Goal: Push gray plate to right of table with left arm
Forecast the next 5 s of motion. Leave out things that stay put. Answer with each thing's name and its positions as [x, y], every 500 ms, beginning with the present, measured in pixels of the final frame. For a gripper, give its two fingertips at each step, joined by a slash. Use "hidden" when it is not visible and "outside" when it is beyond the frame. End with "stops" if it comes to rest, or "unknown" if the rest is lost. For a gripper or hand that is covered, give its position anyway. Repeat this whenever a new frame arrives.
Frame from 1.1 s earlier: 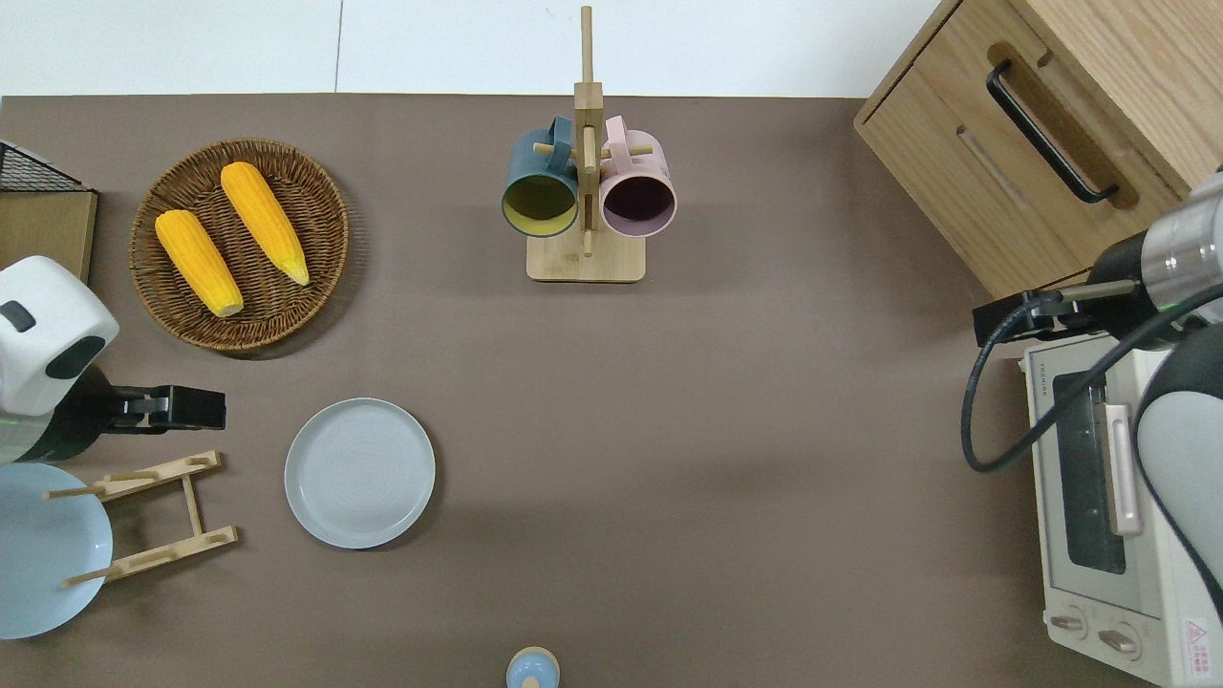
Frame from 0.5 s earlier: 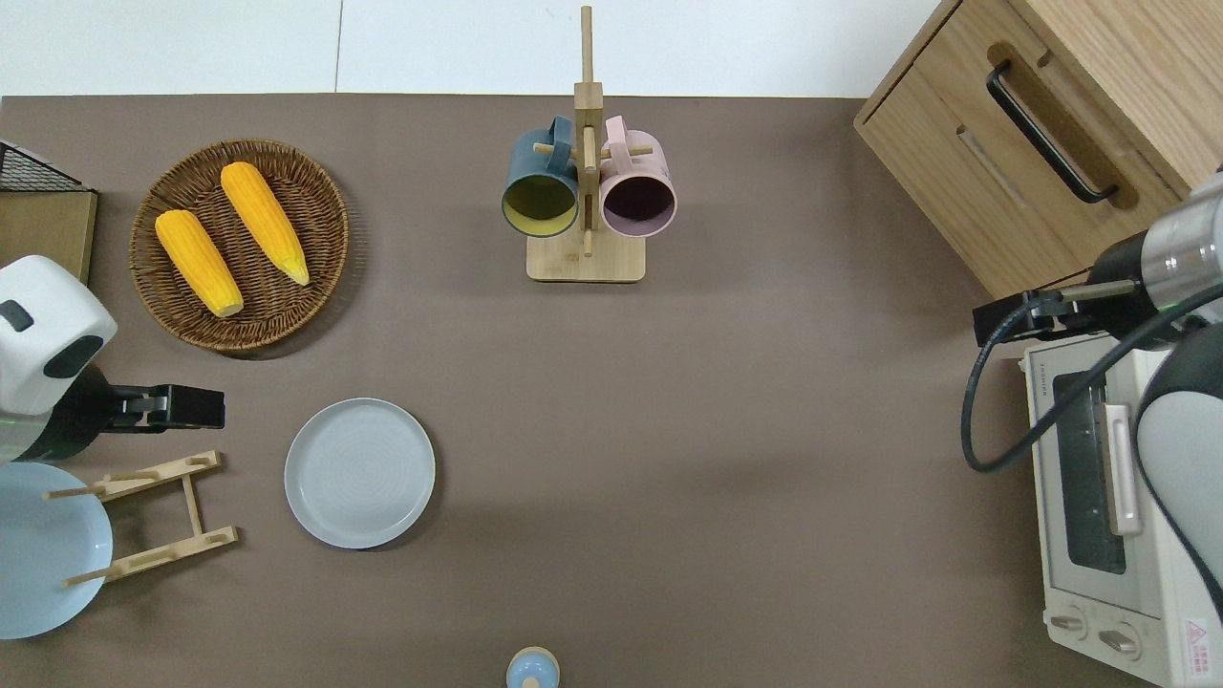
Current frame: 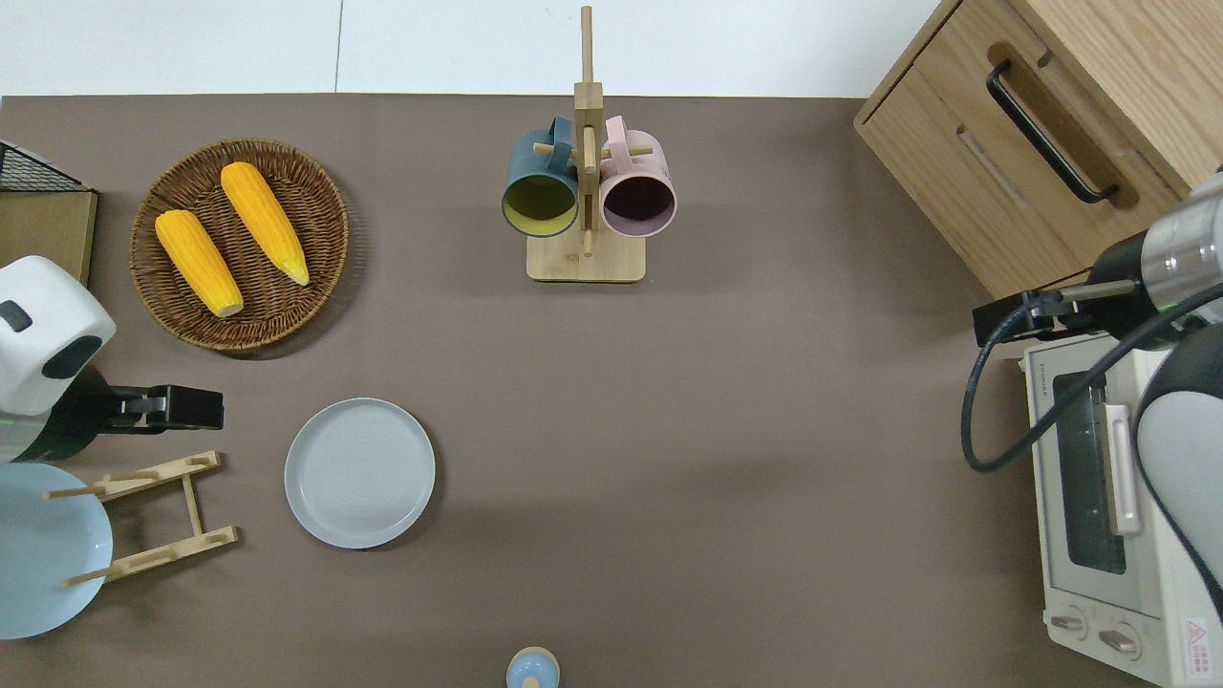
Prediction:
gray plate: [359, 472] [359, 472] [359, 472] [359, 472] [359, 472] [359, 472] [359, 472] [360, 473] [363, 475] [391, 477] [442, 479]
robot's left gripper: [215, 419]/[114, 426] [217, 437]/[118, 444] [254, 461]/[164, 468] [281, 472]/[198, 479] [303, 485]/[226, 492] [326, 492]/[256, 498] [330, 493]/[262, 498] [320, 490]/[282, 494] [301, 489]/[296, 490] [306, 487]/[305, 487] [378, 488]/[377, 488]

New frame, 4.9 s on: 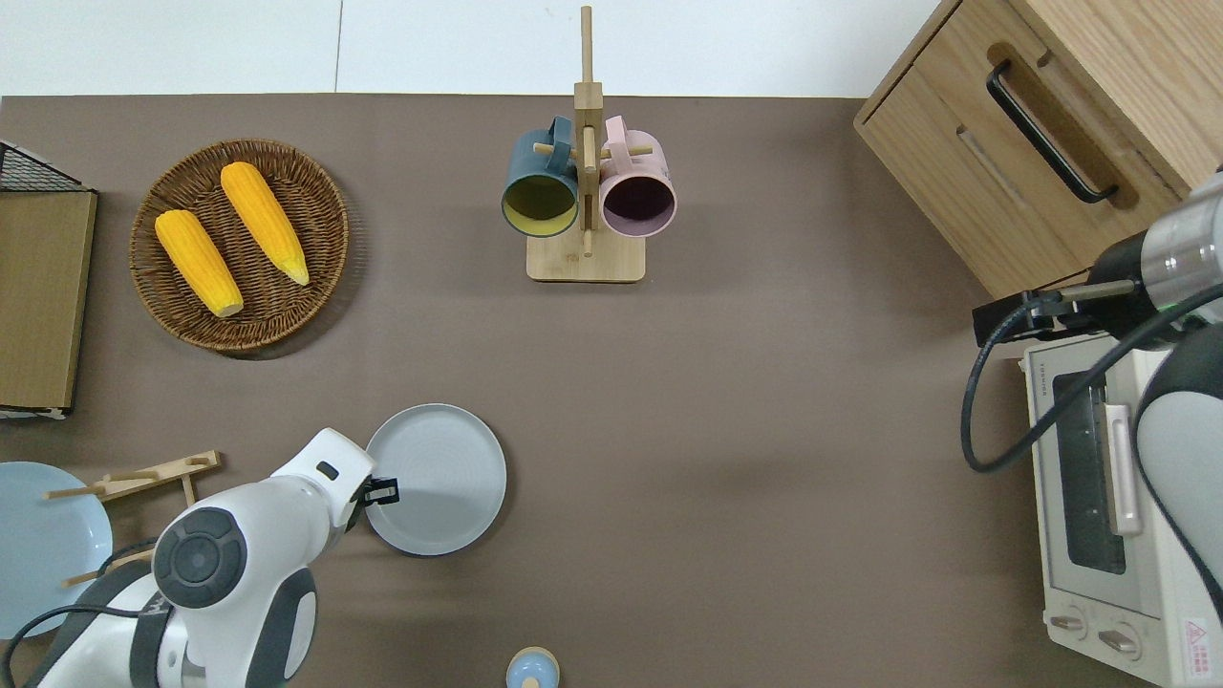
gray plate: [432, 480] [508, 475] [600, 470] [688, 465] [764, 462] [795, 457] stops
robot's left gripper: [367, 489]/[366, 489] [446, 485]/[445, 485] [533, 485]/[532, 485] [623, 483]/[622, 483] [700, 480]/[699, 481] [732, 477]/[730, 477] [754, 469]/[706, 484] [749, 456]/[684, 478] [658, 437]/[586, 455] [498, 445]/[414, 457] [357, 437]/[267, 440]

